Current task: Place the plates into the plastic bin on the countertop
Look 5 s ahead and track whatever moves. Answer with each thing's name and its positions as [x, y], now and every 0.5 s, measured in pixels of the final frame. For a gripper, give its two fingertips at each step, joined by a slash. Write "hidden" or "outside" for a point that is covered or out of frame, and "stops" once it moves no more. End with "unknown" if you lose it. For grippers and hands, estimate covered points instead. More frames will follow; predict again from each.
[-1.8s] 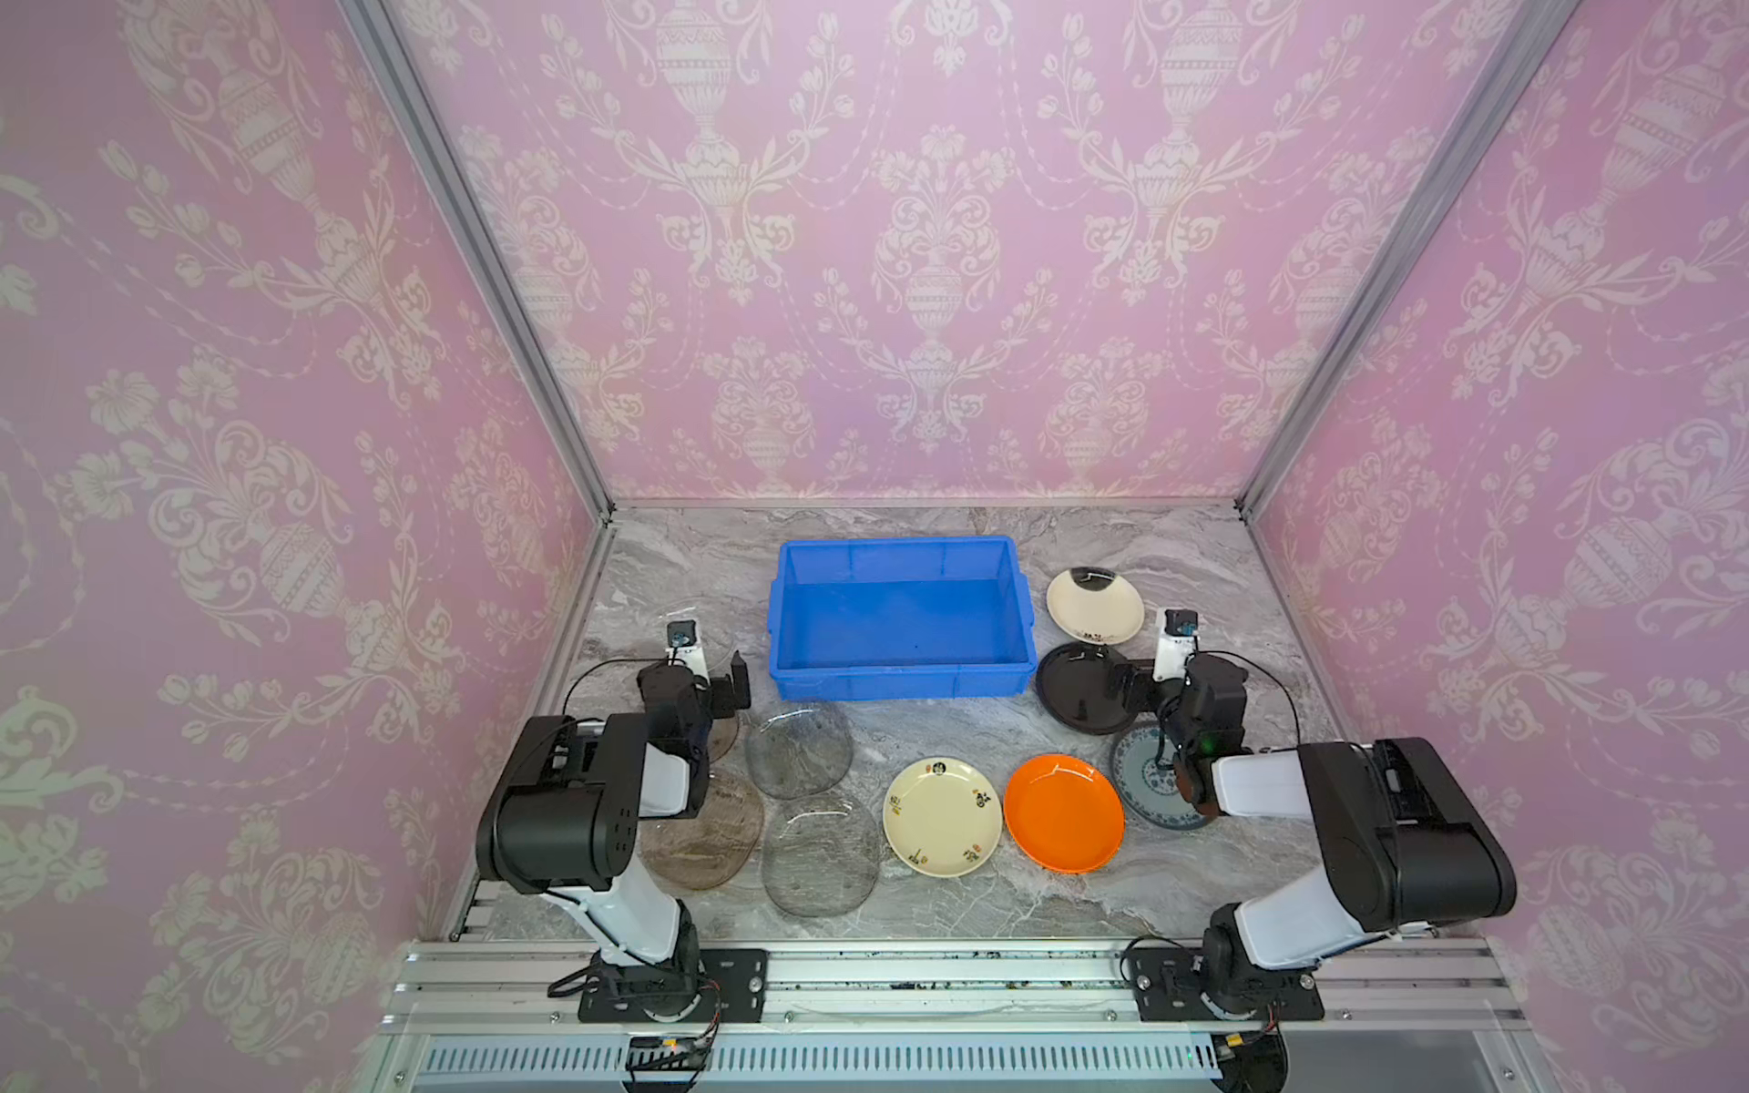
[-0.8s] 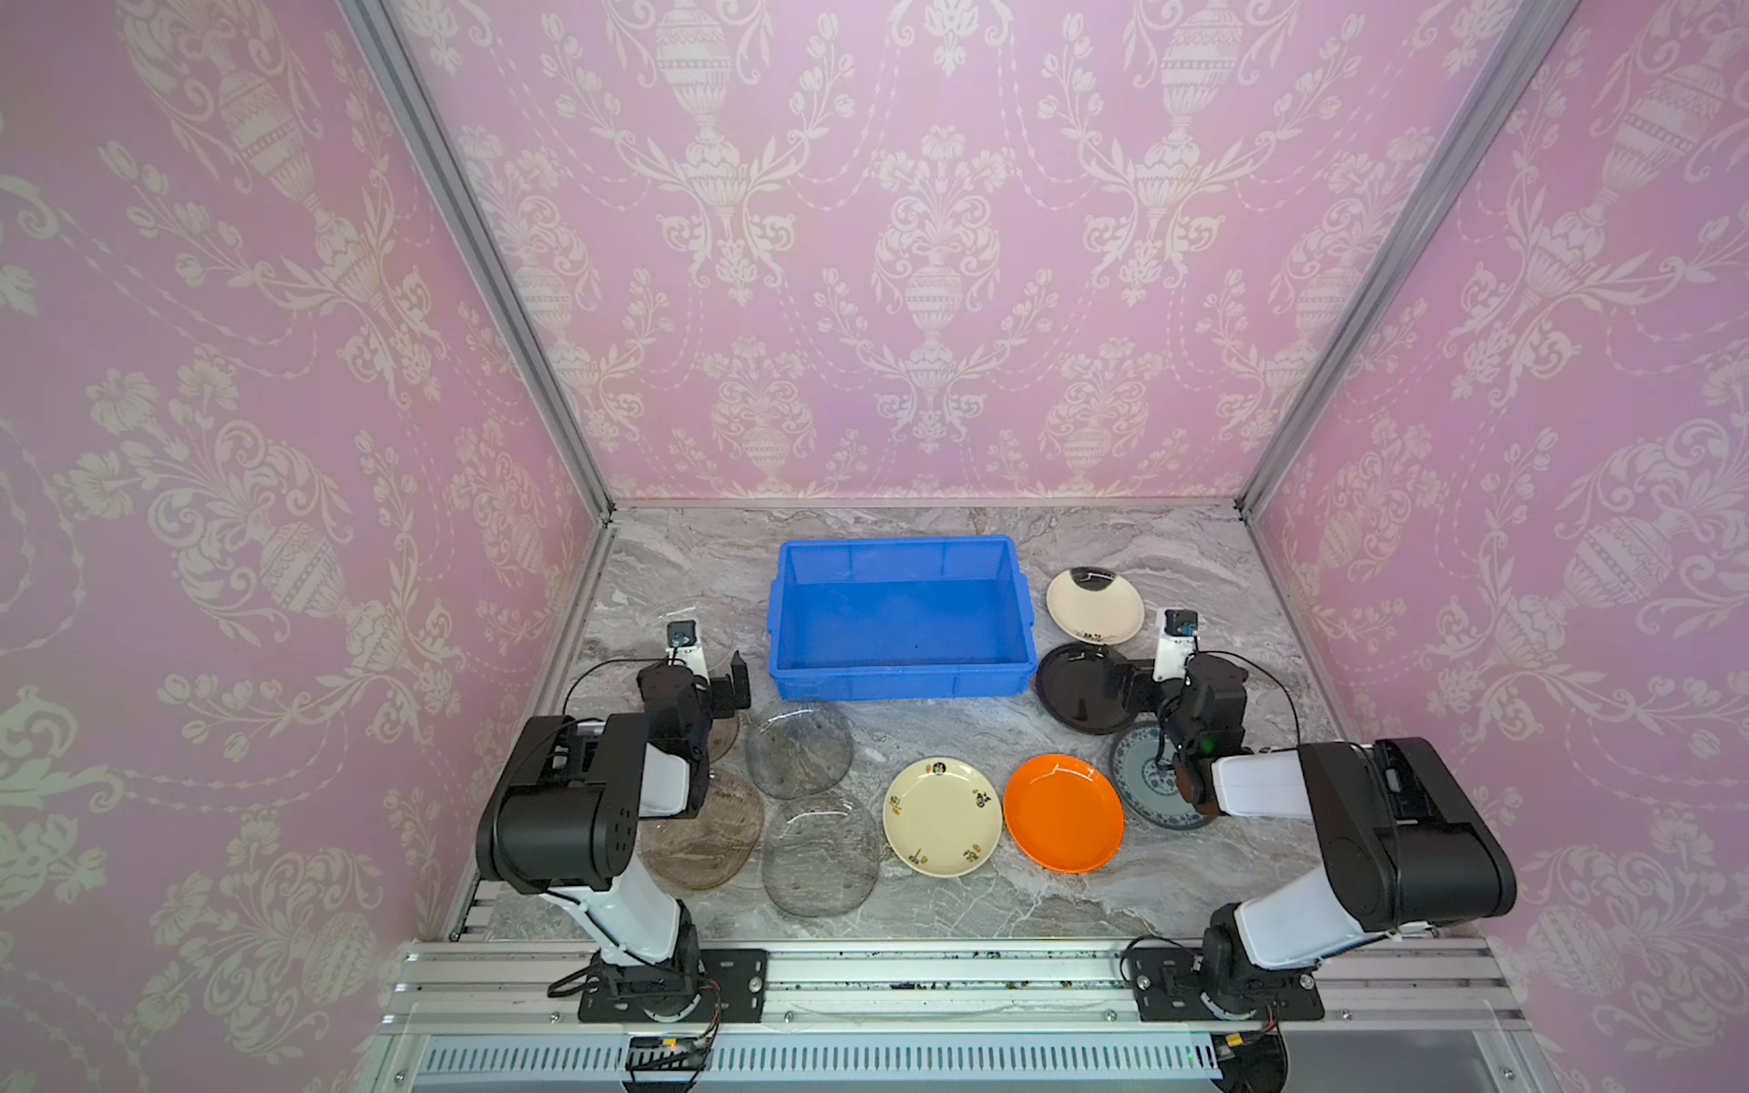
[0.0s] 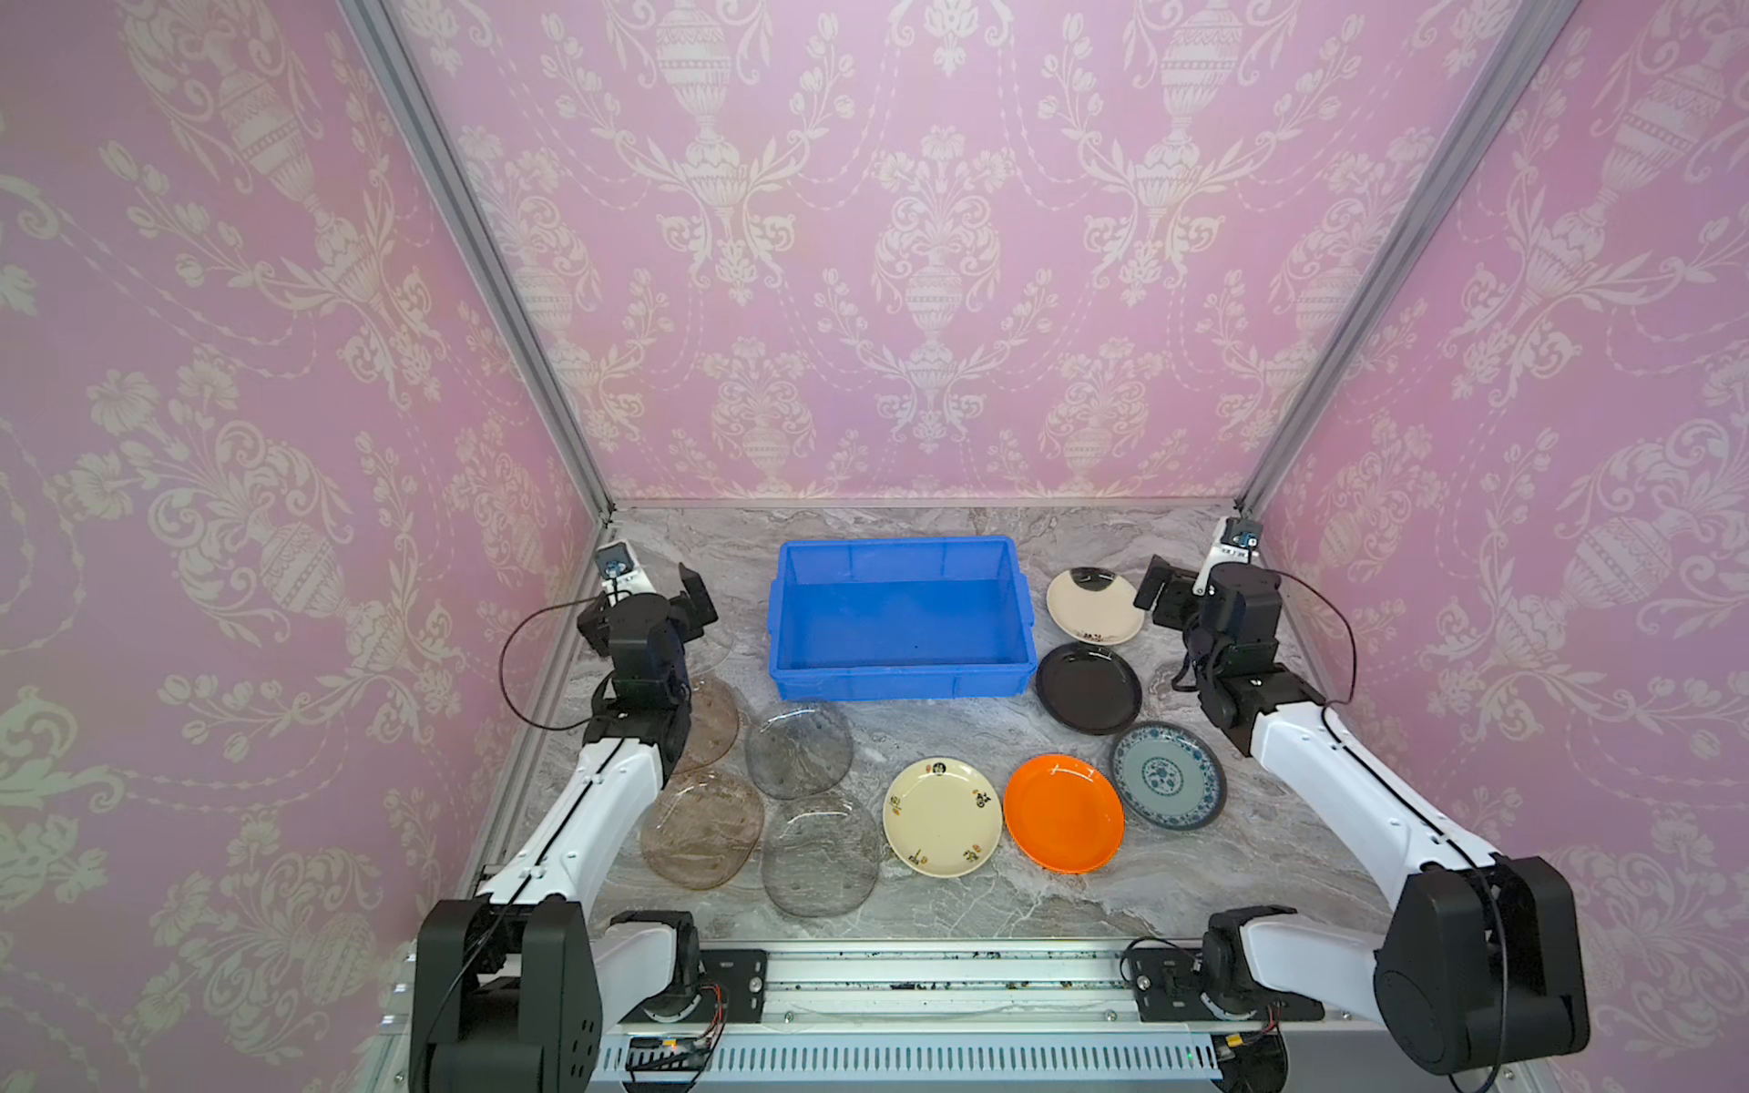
cream plate with black patch: [1093, 604] [1093, 604] [1093, 604] [1093, 604] [1093, 604] [1093, 604] [1095, 601] [1116, 575] [1074, 521] [993, 502] [937, 546]
robot's left gripper: [609, 595]/[682, 569] [733, 526]/[784, 504] [814, 533]/[857, 514] [852, 557]/[893, 540] [854, 558]/[895, 541] [854, 562]/[895, 544] [857, 567]/[897, 548] [857, 564]/[897, 545] [851, 565]/[894, 549] [839, 561]/[883, 550] [870, 573]/[892, 563]
robot's right gripper: [1156, 560]/[1229, 578] [1158, 590]/[1180, 607] [1141, 629]/[1155, 647] [1133, 623]/[1145, 642] [1131, 616]/[1138, 631] [1129, 613]/[1134, 625] [1130, 617]/[1133, 624] [1143, 622]/[1144, 623] [1146, 482]/[1147, 483] [1028, 515]/[1030, 516] [982, 542]/[984, 543]

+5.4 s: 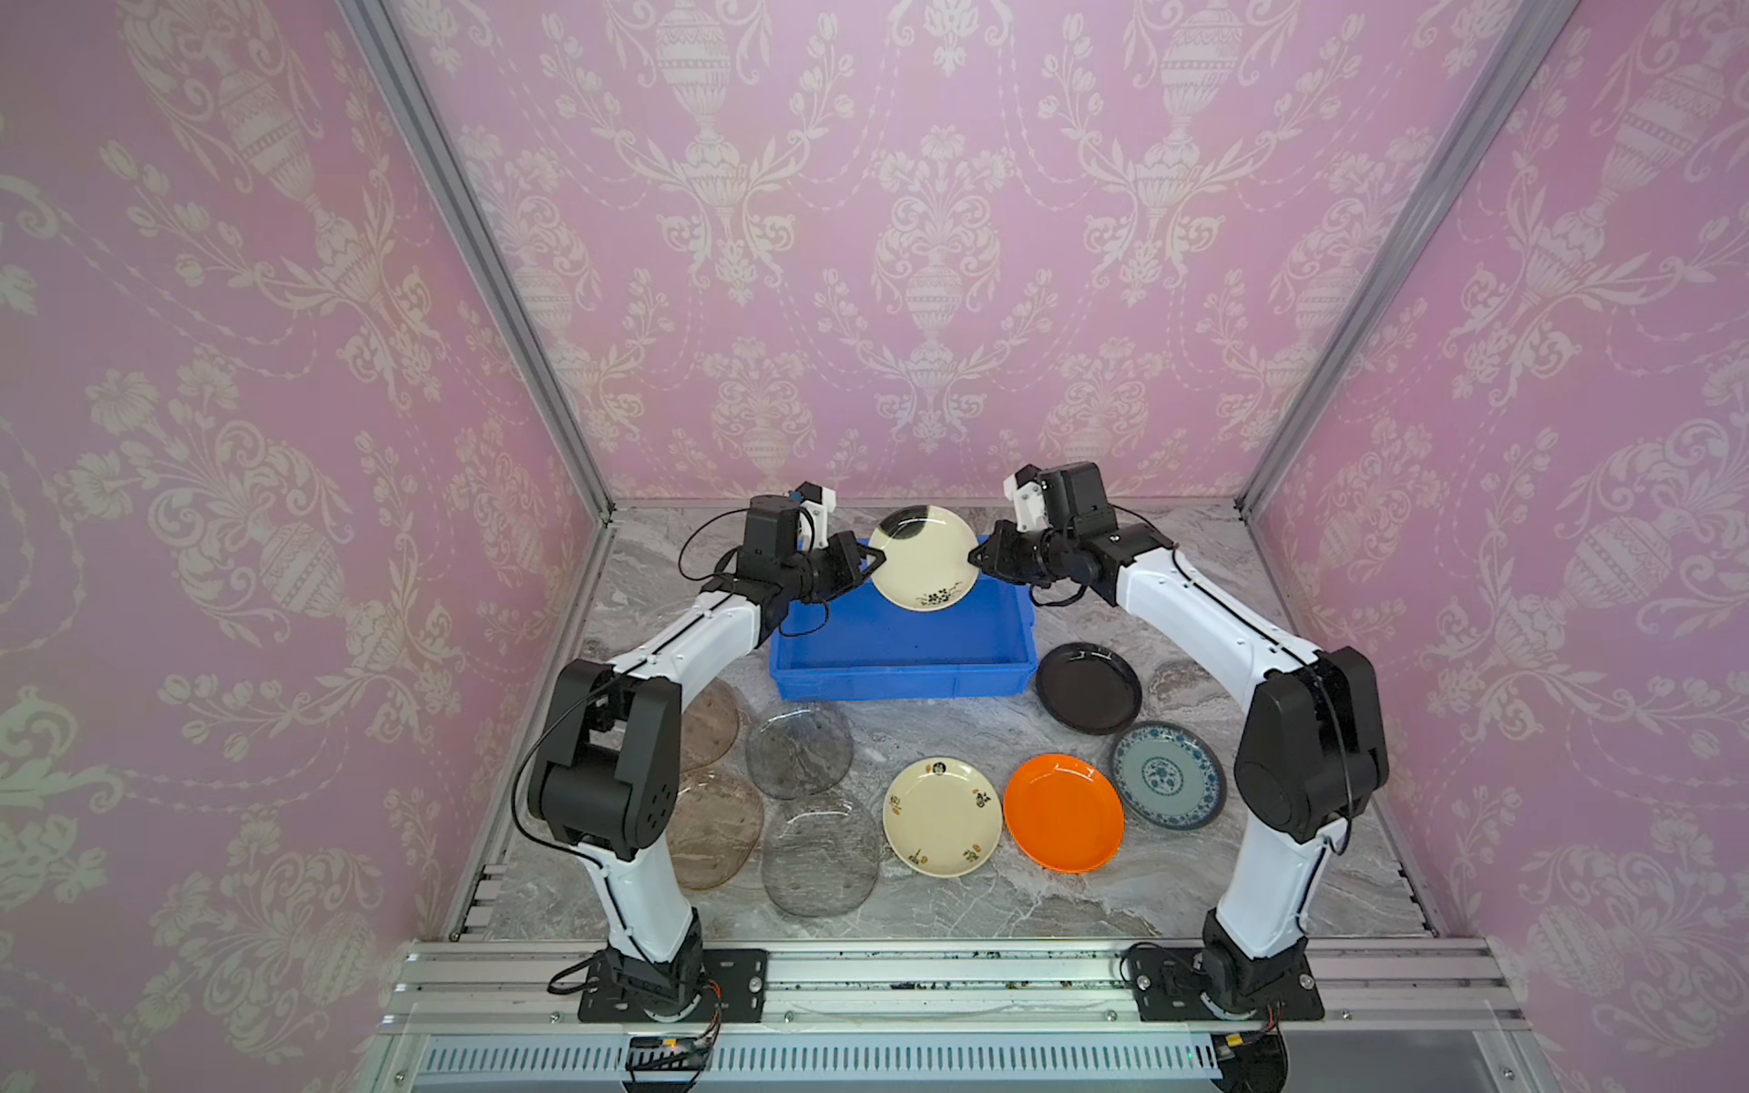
cream plate with black patch: [924, 557] [946, 604] [945, 617] stops
robot's left gripper: [883, 559]/[884, 558] [903, 596]/[906, 595] [905, 606]/[908, 605] [913, 612]/[916, 611] [916, 613]/[918, 613] [909, 606]/[928, 600] [905, 598]/[932, 591] [845, 550]/[906, 550] [668, 653]/[723, 623] [621, 651]/[657, 616] [610, 654]/[637, 624]
robot's right gripper: [970, 557]/[972, 557] [1030, 547]/[1057, 559] [1052, 551]/[1079, 564] [1051, 561]/[1077, 575] [1050, 560]/[1074, 574] [1048, 556]/[1071, 571] [1046, 558]/[1070, 573] [993, 539]/[1024, 545] [917, 560]/[947, 558] stops

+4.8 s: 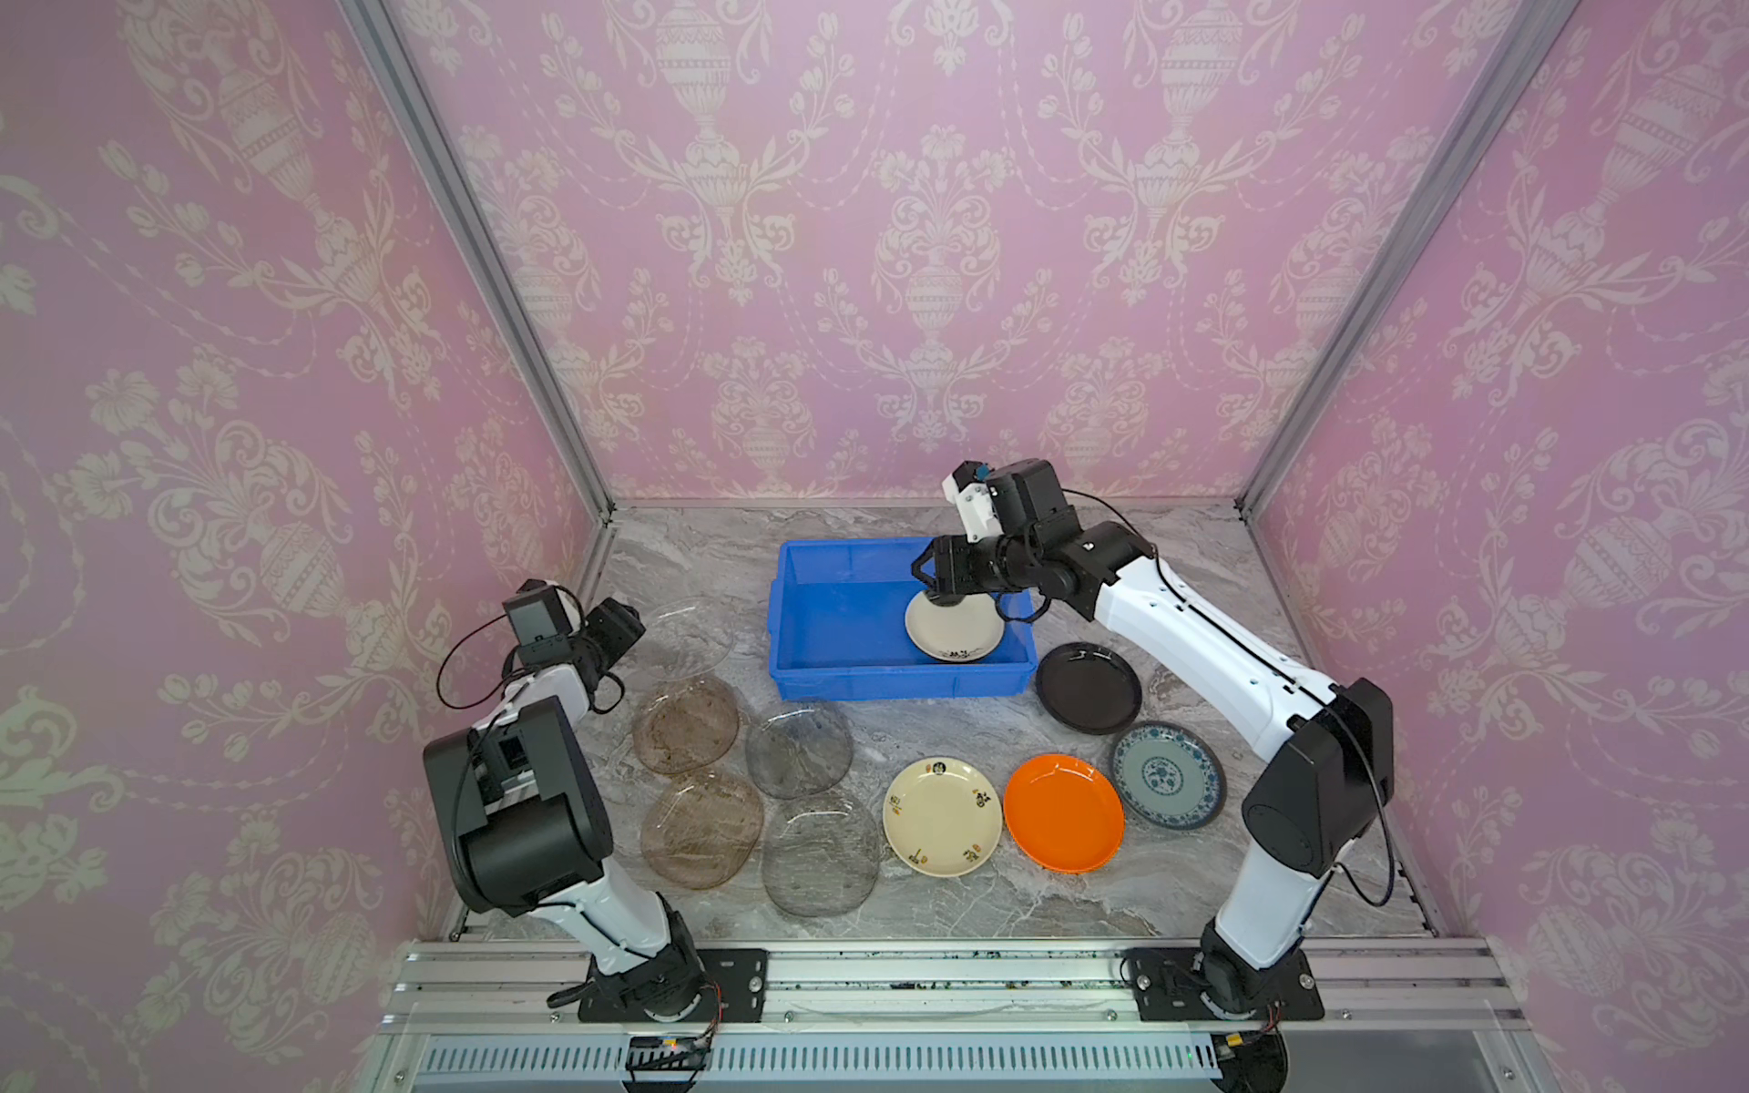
clear glass plate: [697, 639] [697, 639] [697, 639] [697, 637] [712, 564] [776, 518] [865, 538] [890, 559] [893, 571] [867, 589] [852, 610]
robot's left gripper: [605, 643]/[634, 612] [623, 654]/[644, 629] [635, 658]/[651, 640] [646, 650]/[650, 646] [640, 611]/[641, 610] [700, 482]/[702, 481] [834, 545]/[836, 544] [847, 560]/[849, 559] [841, 560]/[848, 558] [762, 581]/[827, 566] [770, 582]/[832, 567]
robot's right gripper: [914, 569]/[942, 567] [916, 566]/[944, 566] [921, 566]/[948, 567] [923, 564]/[949, 566] [934, 557]/[960, 560] [966, 534]/[995, 534] [954, 533]/[975, 535] [937, 551]/[951, 555] [933, 564]/[934, 564] [912, 570]/[912, 570] [895, 613]/[896, 613]

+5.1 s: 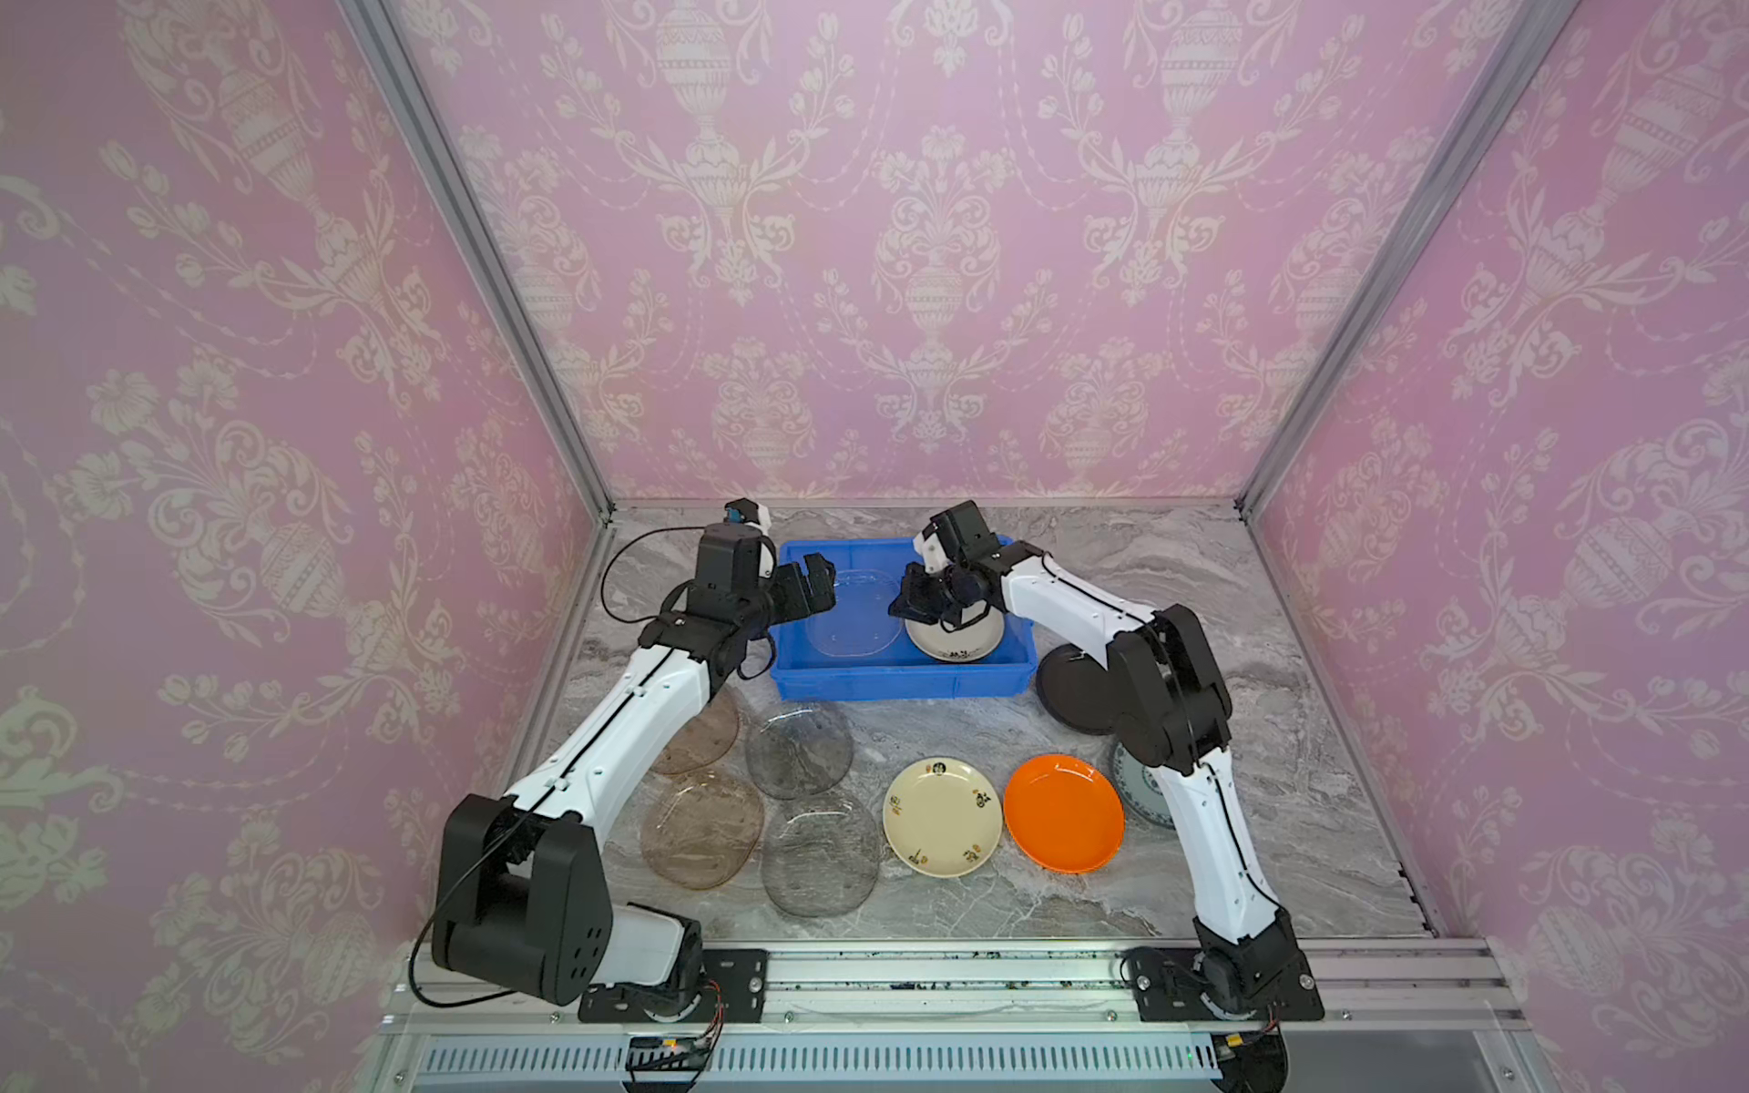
robot's left gripper: [770, 585]/[832, 570] [775, 588]/[836, 574] [776, 593]/[836, 578] [772, 587]/[833, 571] [769, 594]/[830, 586] [647, 633]/[699, 595] [632, 723]/[668, 680] [615, 724]/[646, 690] [624, 734]/[647, 710] [632, 735]/[647, 717] [640, 732]/[647, 724]
robot's right gripper: [891, 609]/[892, 610] [879, 617]/[880, 618] [869, 605]/[879, 609] [869, 596]/[890, 602] [887, 568]/[923, 569] [909, 607]/[942, 604] [928, 620]/[961, 617] [933, 615]/[964, 615] stops

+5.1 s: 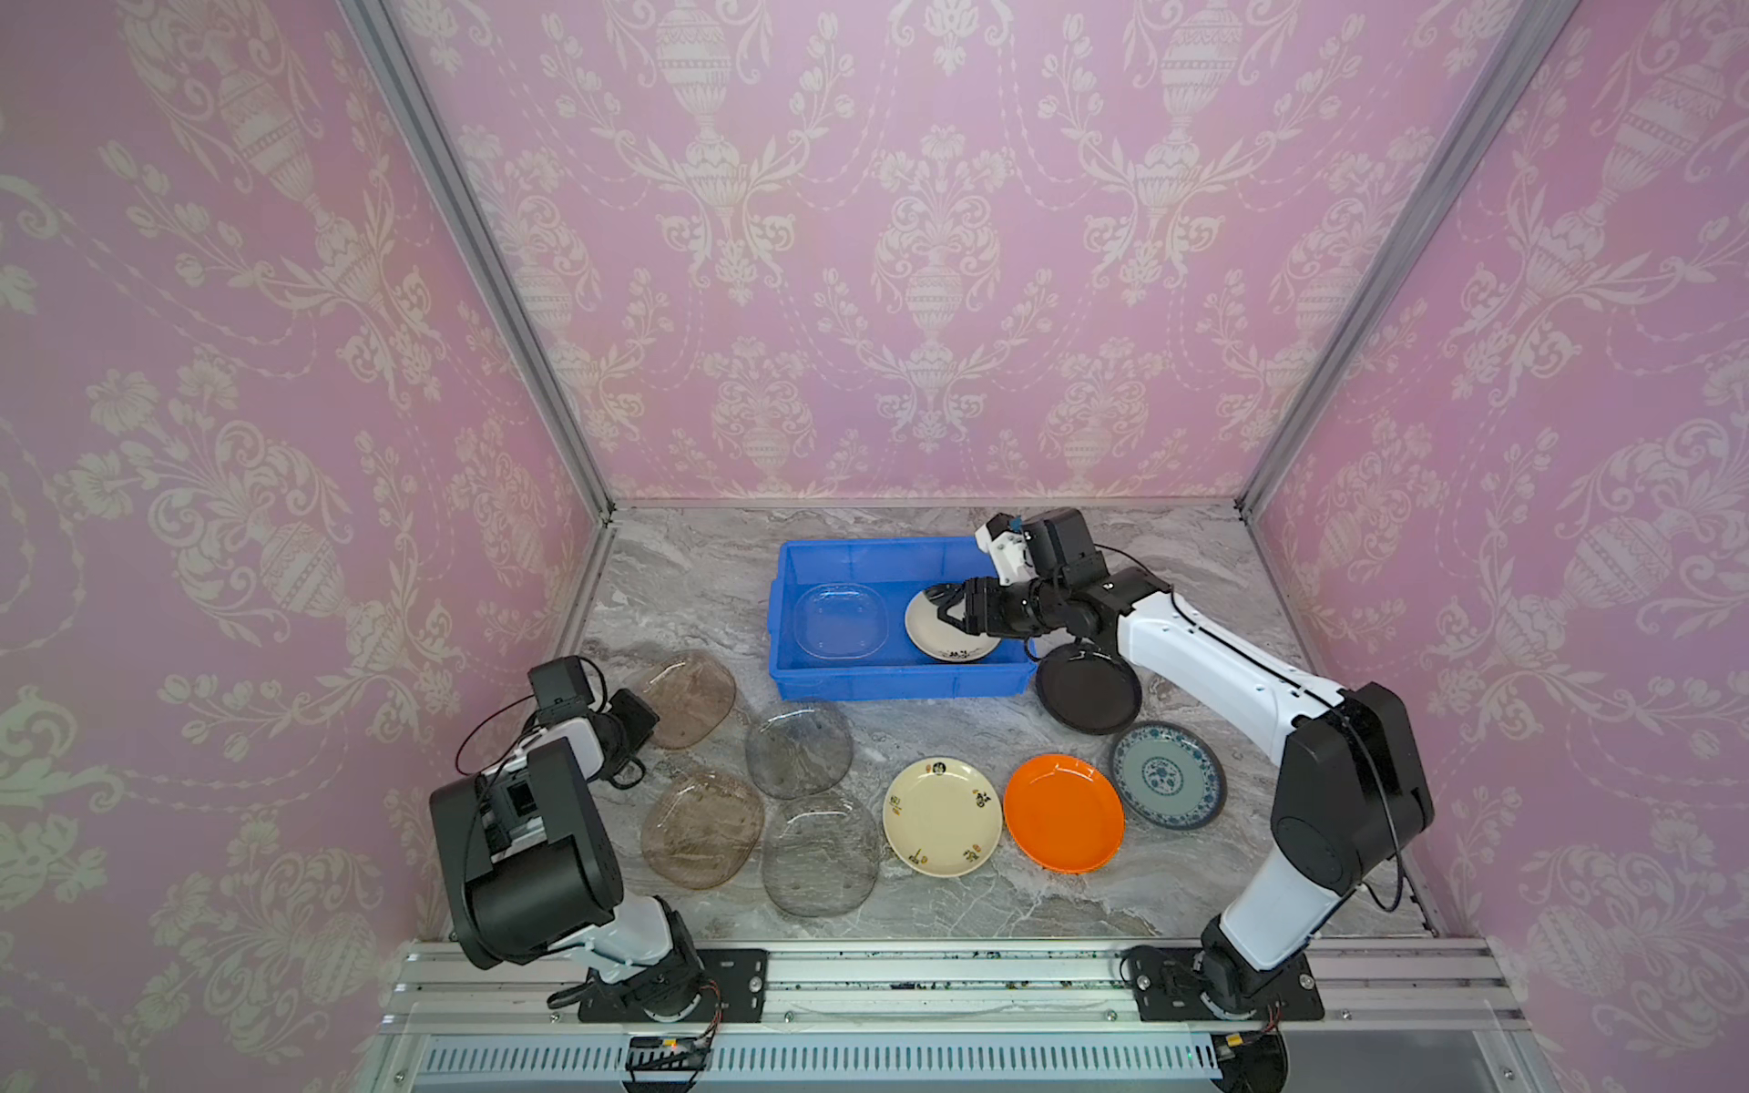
brown translucent plate: [686, 700] [694, 650] [727, 519] [835, 560] [862, 581] [862, 586] [856, 589] [851, 592] [847, 601] [844, 610] [841, 618]
robot's left gripper: [642, 728]/[646, 724] [615, 681]/[616, 679] [675, 536]/[677, 535] [793, 564]/[795, 563] [816, 576]/[818, 575] [821, 580]/[822, 579] [789, 598]/[838, 576] [775, 578]/[824, 558] [776, 586]/[826, 568] stops
robot's right gripper: [940, 613]/[968, 616] [931, 588]/[958, 591] [923, 529]/[943, 531] [915, 547]/[936, 548] [912, 575]/[928, 576] [913, 576]/[919, 576] [918, 571]/[919, 571] [901, 599]/[902, 599] [885, 606]/[886, 606] stops

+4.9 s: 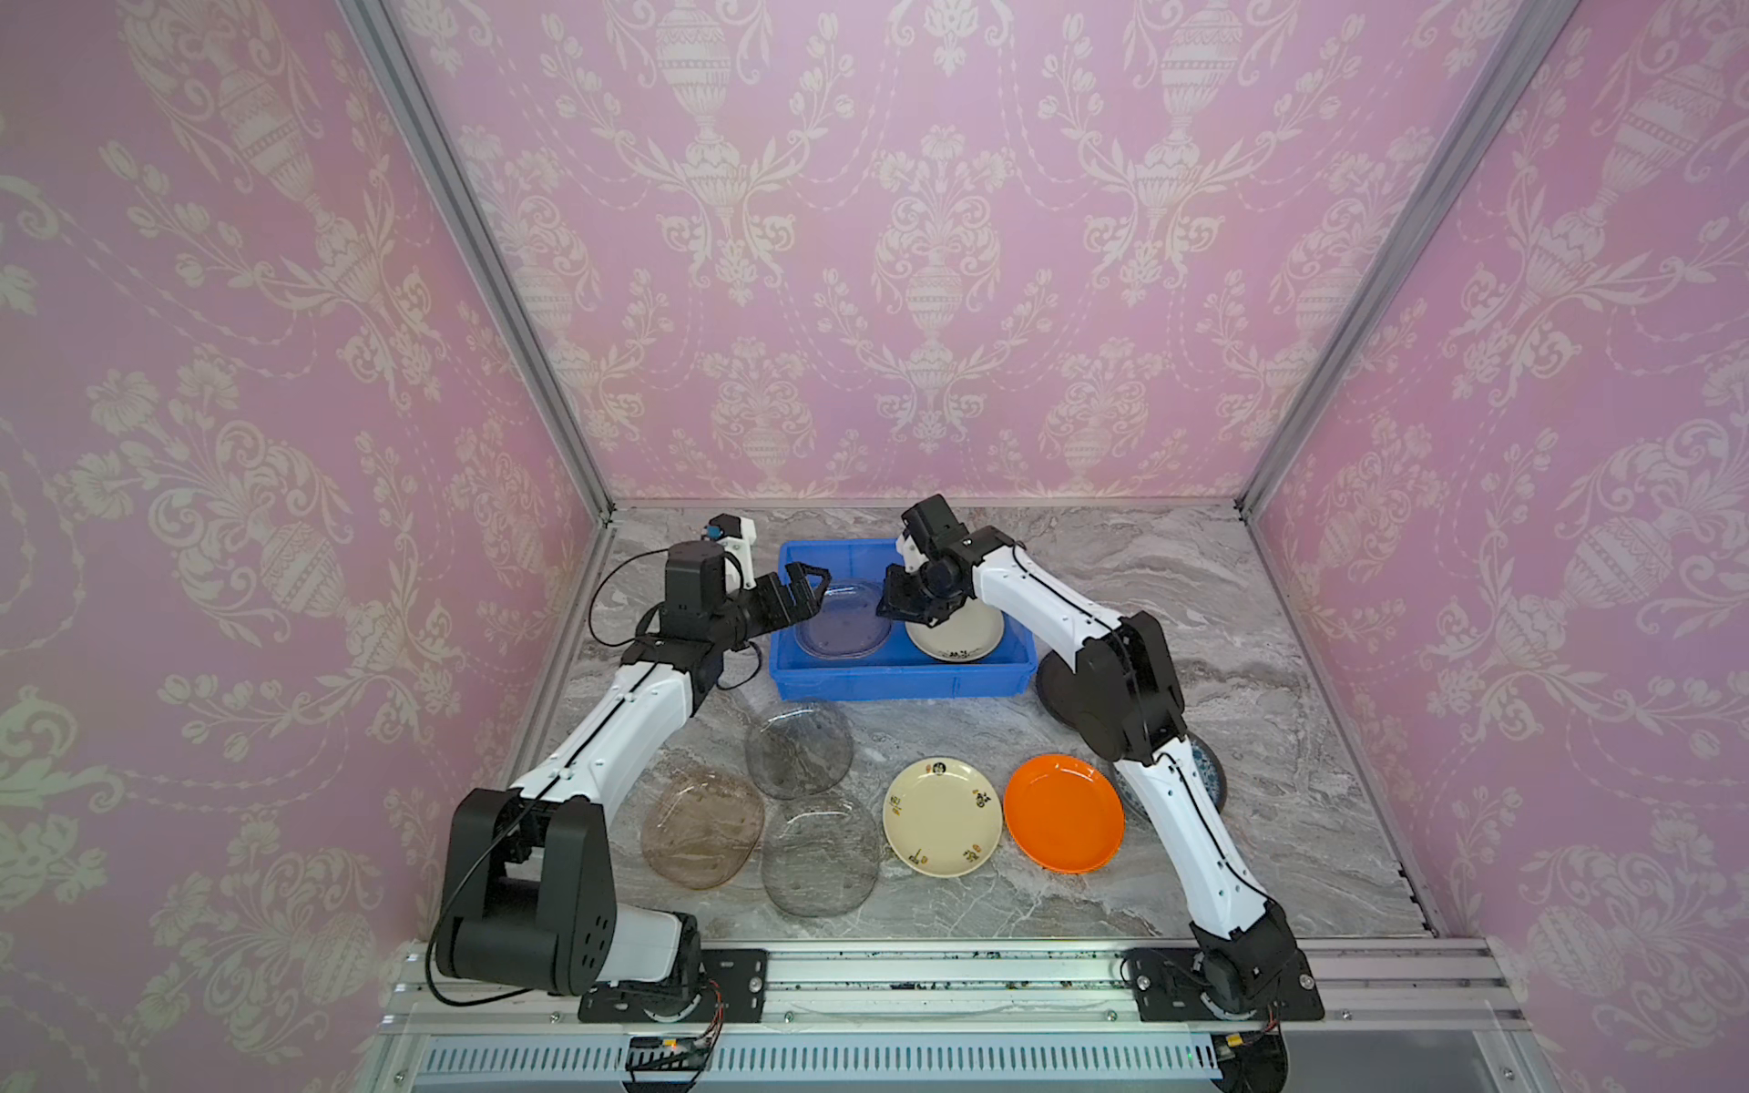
robot's left gripper: [778, 593]/[828, 576] [778, 596]/[829, 578] [773, 601]/[824, 581] [788, 573]/[837, 554] [820, 585]/[869, 573] [975, 612]/[1022, 622] [1066, 683]/[1101, 690] [1078, 716]/[1108, 724] [1100, 743]/[1125, 749] stops
robot's right gripper: [879, 611]/[891, 614] [874, 616]/[886, 618] [877, 604]/[906, 607] [1022, 527]/[1050, 533] [1147, 686]/[1173, 704] [1186, 700]/[1205, 725] [1214, 662]/[1228, 687] stops

